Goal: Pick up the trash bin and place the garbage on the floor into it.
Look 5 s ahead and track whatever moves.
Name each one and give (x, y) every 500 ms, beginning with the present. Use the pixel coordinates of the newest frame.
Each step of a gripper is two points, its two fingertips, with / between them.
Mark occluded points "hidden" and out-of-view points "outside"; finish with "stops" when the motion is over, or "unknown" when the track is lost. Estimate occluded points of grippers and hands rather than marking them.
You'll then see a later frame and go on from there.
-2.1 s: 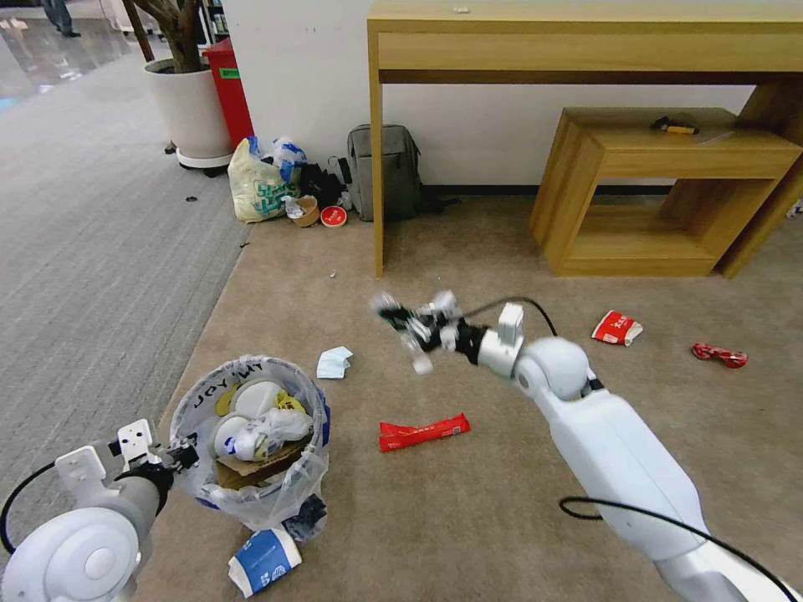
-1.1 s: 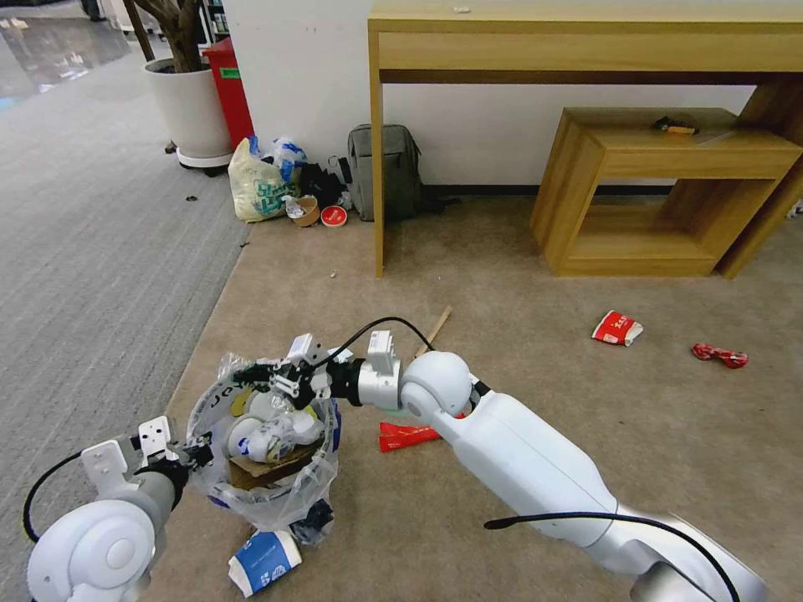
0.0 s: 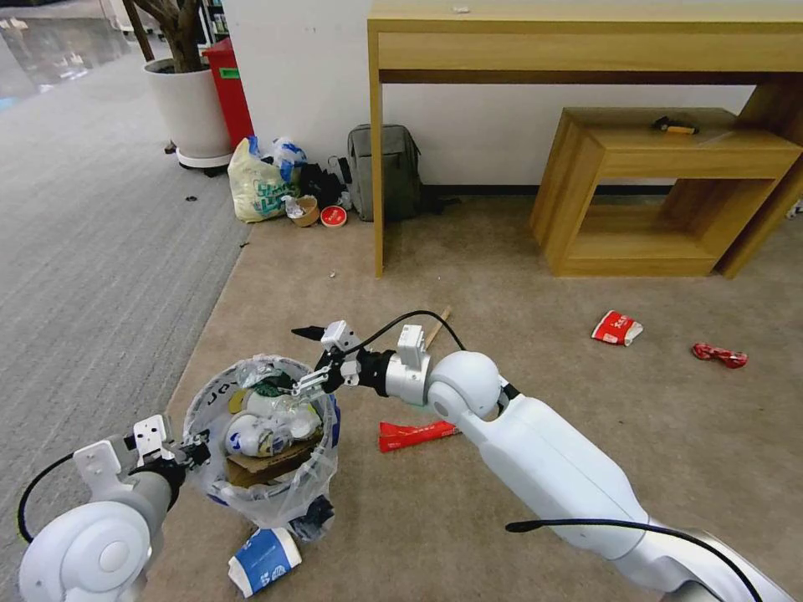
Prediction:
clear plastic bottle with green label: (279, 398) (276, 405) (282, 398) (289, 413) (289, 417) (289, 421) (289, 424) (289, 424) (288, 422) stops
blue paper cup: (265, 561) (265, 561) (265, 561) (265, 561) (265, 561) (265, 561) (265, 561) (272, 562) (305, 558) (344, 553) (374, 552)
long red wrapper: (423, 433) (423, 433) (423, 433) (423, 433) (423, 433) (423, 433) (423, 433) (429, 433) (455, 432) (486, 431) (508, 431)
robot's right gripper: (296, 332)/(265, 379) (301, 337)/(270, 380) (317, 329)/(285, 370) (312, 353)/(288, 403) (332, 353)/(312, 406) (353, 314)/(320, 355) (445, 305)/(404, 330) (465, 310)/(423, 334) (468, 316)/(426, 342) (466, 324)/(425, 350) (455, 343)/(416, 372)

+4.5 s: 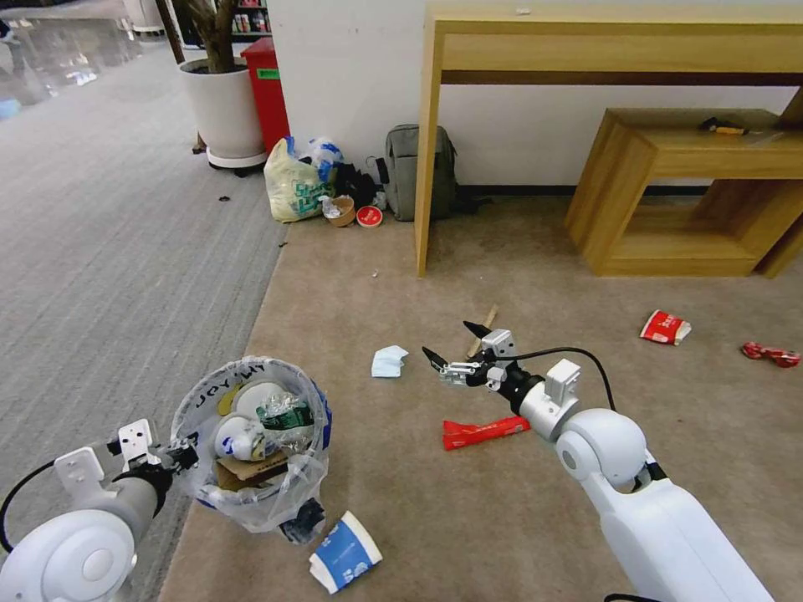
blue paper cup: (344, 553) (374, 552) (391, 552) (391, 552) (391, 552) (391, 552) (391, 552) (391, 552) (390, 559) (390, 559) (393, 567)
long red wrapper: (486, 431) (508, 431) (522, 430) stops
robot's right gripper: (466, 324)/(425, 350) (455, 343)/(416, 372) (435, 402)/(415, 443) (408, 463)/(395, 505) (393, 487)/(374, 522) (398, 502)/(375, 535) (387, 504)/(362, 536) (388, 504)/(363, 535) (381, 514)/(363, 537) (391, 514)/(373, 537) (387, 521)/(374, 538)

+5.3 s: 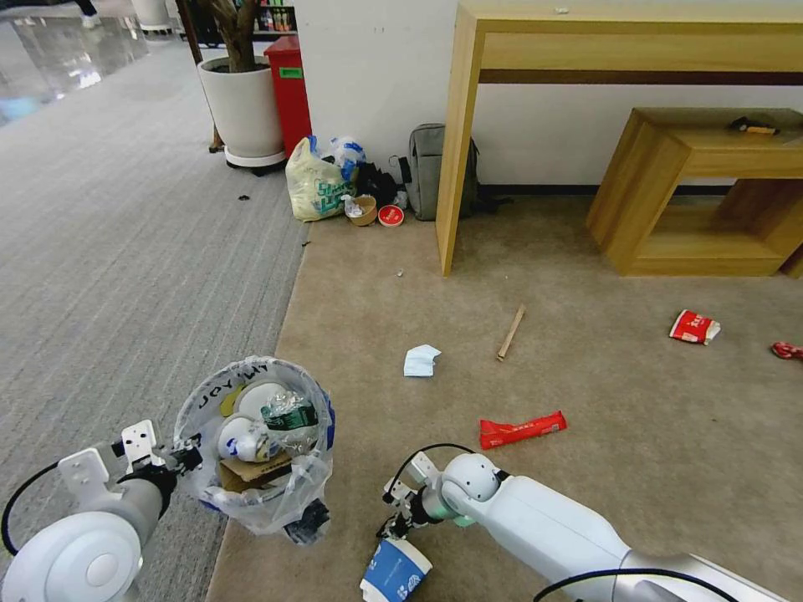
blue paper cup: (395, 572) (401, 573) (406, 575) (411, 576) (412, 576) (412, 576) (412, 576) (412, 576) (411, 577) (410, 582) (409, 584)
robot's right gripper: (385, 528)/(380, 534) (386, 521)/(386, 521) (390, 523)/(384, 531) (409, 522)/(390, 548) (410, 520)/(388, 549) (407, 517)/(385, 546) (415, 527)/(388, 562) (423, 541)/(396, 576) (423, 549)/(398, 580) (418, 558)/(401, 578) (412, 573)/(412, 573)

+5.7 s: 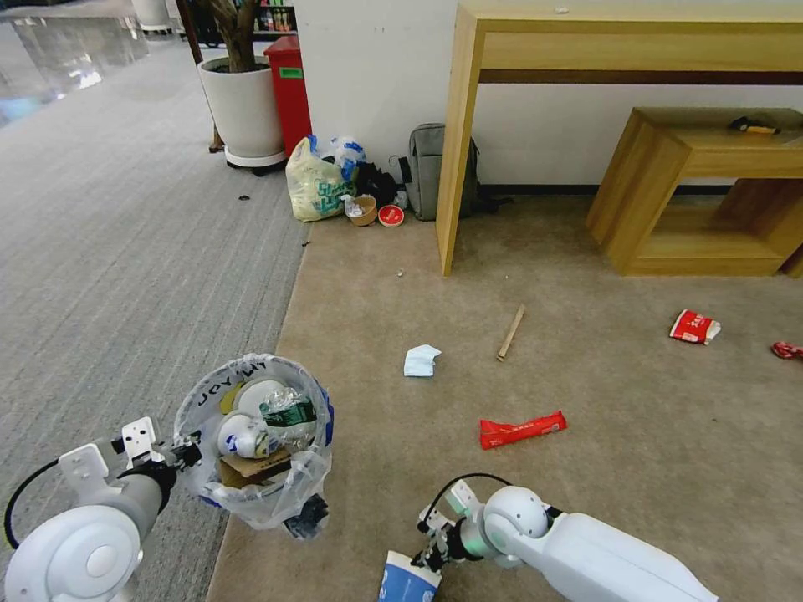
trash bin with plastic liner: (255, 443) (257, 442) (254, 442) (251, 441) (261, 446) (274, 454) (290, 460) (298, 458) stops
clear plastic bottle with green label: (291, 416) (293, 414) (291, 416) (286, 414) (295, 421) (308, 430) (322, 436) (332, 436) (337, 434) stops
blue paper cup: (408, 588) (419, 537) (421, 488) (447, 448) (426, 406) (390, 364) (358, 336) (337, 378) (316, 411) (304, 426) (305, 429)
robot's left gripper: (198, 436)/(199, 436) (201, 434)/(201, 434) (198, 436)/(198, 436) (196, 435)/(196, 435) (196, 438)/(196, 438) (207, 444)/(208, 444) (237, 446)/(237, 446) (247, 442)/(248, 442) stops
robot's right gripper: (415, 558)/(414, 558) (422, 511)/(422, 511) (424, 454)/(424, 455) (457, 420)/(456, 420) (466, 373)/(466, 373) (434, 305)/(434, 305) (380, 309)/(380, 309) (356, 354)/(355, 354) (330, 382)/(330, 382) (324, 390)/(319, 393) (342, 369)/(313, 383)

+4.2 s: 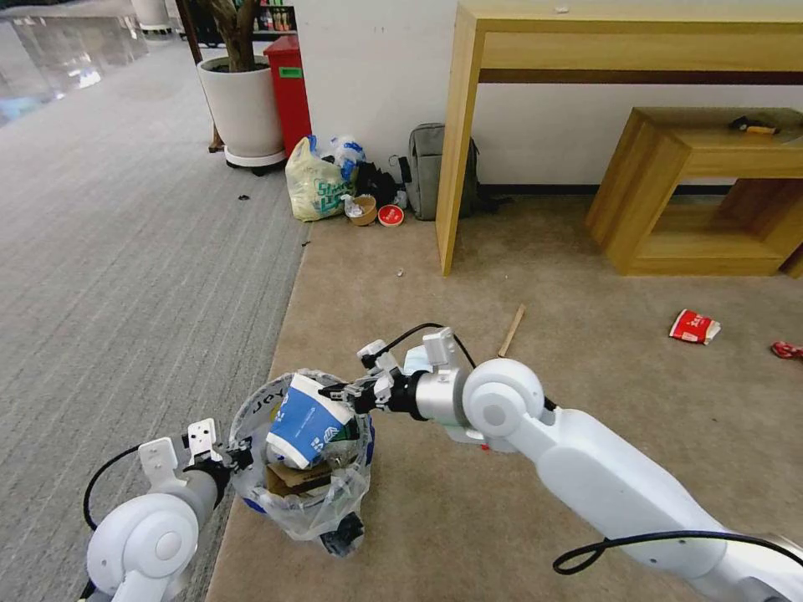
trash bin with plastic liner: (302, 456) (301, 455) (300, 455) (293, 453) (284, 450) stops
clear plastic bottle with green label: (338, 434) (336, 433) (336, 430) (328, 426) stops
blue paper cup: (307, 421) (302, 429) (302, 429) (294, 427) (285, 425) stops
robot's left gripper: (249, 441)/(249, 441) (248, 441)/(248, 440) (247, 441)/(247, 441) (238, 441)/(238, 441) stops
robot's right gripper: (322, 390)/(322, 390) (327, 386)/(313, 394) (360, 352)/(324, 368) (435, 336)/(396, 351) (492, 352)/(455, 367) (517, 372)/(487, 397) (537, 399)/(514, 427) (540, 405)/(518, 432) (538, 411)/(515, 437) (531, 416)/(507, 442) (526, 423)/(513, 436)

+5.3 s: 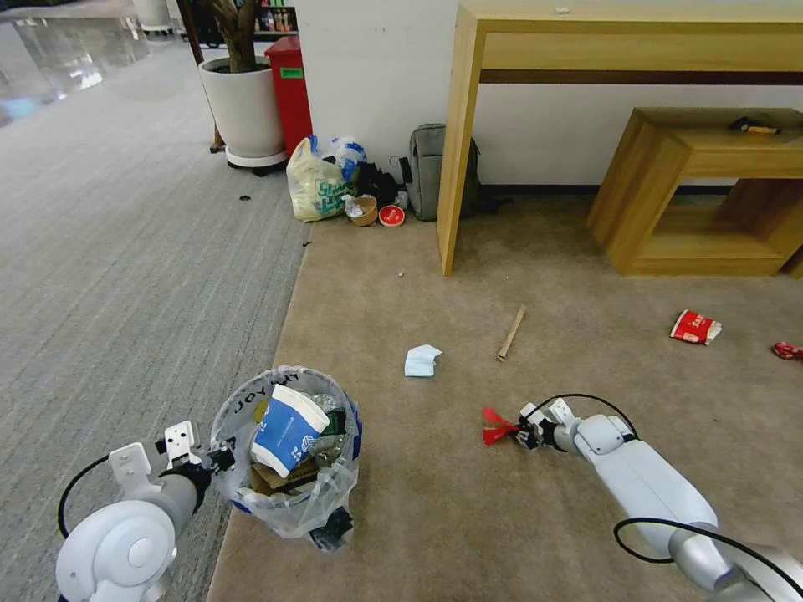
trash bin with plastic liner: (286, 453) (287, 452) (289, 453) (297, 458) (304, 461) (307, 460) (308, 458) (305, 455) (302, 454) (300, 455) (297, 458)
clear plastic bottle with green label: (324, 426) (324, 426) (327, 426) (335, 432) (342, 436) (344, 435) (346, 434) hidden (339, 430) stops
blue paper cup: (289, 430) (289, 429) (292, 430) (300, 434) (308, 438) (313, 440) (328, 448) (325, 445) (322, 443) (319, 445) (316, 448)
long red wrapper: (518, 430) (522, 409) (504, 381) (395, 328) (303, 301) (281, 367) (285, 398) (289, 415) (286, 425) (280, 433) (273, 439)
robot's left gripper: (233, 442)/(233, 442) (233, 441)/(233, 441) (234, 440)/(234, 440) (243, 444)/(243, 444) (253, 444)/(253, 444) (255, 443)/(255, 443) (258, 441)/(258, 441) (254, 439)/(254, 439) (251, 440)/(251, 440) (248, 441)/(249, 441) (242, 441)/(242, 441)
robot's right gripper: (520, 428)/(514, 433) (526, 419)/(526, 419) (504, 357)/(504, 357) (407, 289)/(407, 289) (275, 304)/(275, 304) (273, 367)/(273, 367) (277, 394)/(277, 394) (288, 408)/(281, 415) (313, 378)/(286, 407) (366, 327)/(328, 357) (490, 320)/(446, 335)

